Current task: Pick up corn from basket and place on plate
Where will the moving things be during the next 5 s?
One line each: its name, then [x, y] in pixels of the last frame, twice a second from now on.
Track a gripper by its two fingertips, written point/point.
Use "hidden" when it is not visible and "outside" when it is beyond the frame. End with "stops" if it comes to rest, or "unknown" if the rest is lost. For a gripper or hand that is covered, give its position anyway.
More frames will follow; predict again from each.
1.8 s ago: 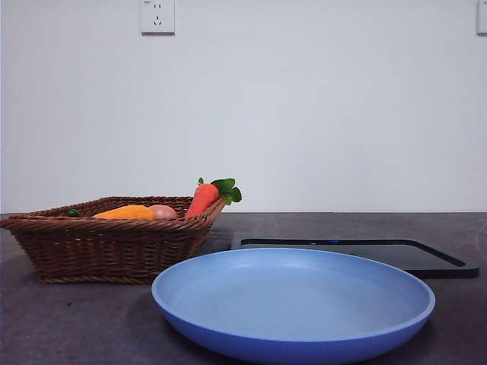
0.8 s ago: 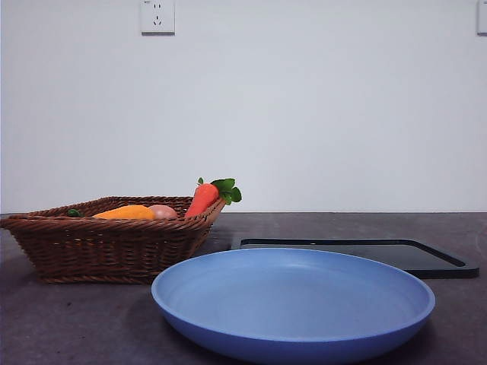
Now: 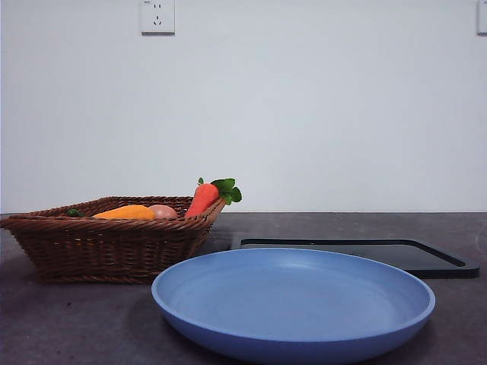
blue plate: [293, 304] [293, 304] [293, 304] [299, 307] [318, 238] [341, 78] [354, 13] [357, 24] [349, 82] [290, 162] [274, 157]
orange corn cob: [122, 220] [122, 220] [122, 220] [122, 220] [122, 220] [122, 220] [121, 220] [120, 215] [134, 146] [213, 75] [260, 133]
left gripper: outside outside outside outside outside [79, 151]/[124, 143] [117, 212]/[156, 215] [129, 211]/[157, 214] [150, 136]/[187, 141] [226, 58]/[270, 61] [278, 118]/[323, 126]
right gripper: outside outside [391, 216]/[426, 236] [376, 280]/[399, 290] [398, 218]/[405, 224] [421, 82]/[428, 90] outside outside [441, 69]/[447, 77] [372, 156]/[378, 159] [357, 156]/[363, 160]

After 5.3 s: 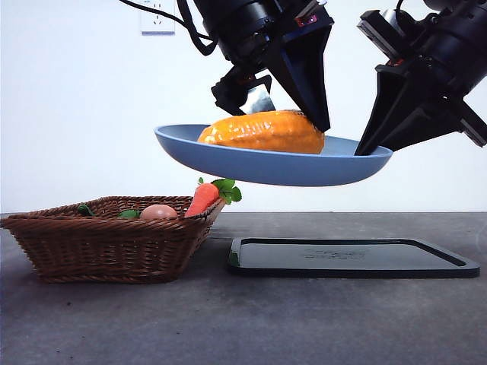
blue plate: [274, 155] [298, 172] [329, 202] [328, 241] stops
orange corn cob: [263, 135] [298, 154] [343, 190] [340, 232] stops
right gripper: [357, 156]/[363, 160] [381, 168]/[386, 172] [406, 194]/[411, 199] [393, 233]/[403, 240] [391, 201]/[413, 218] outside outside outside outside outside outside

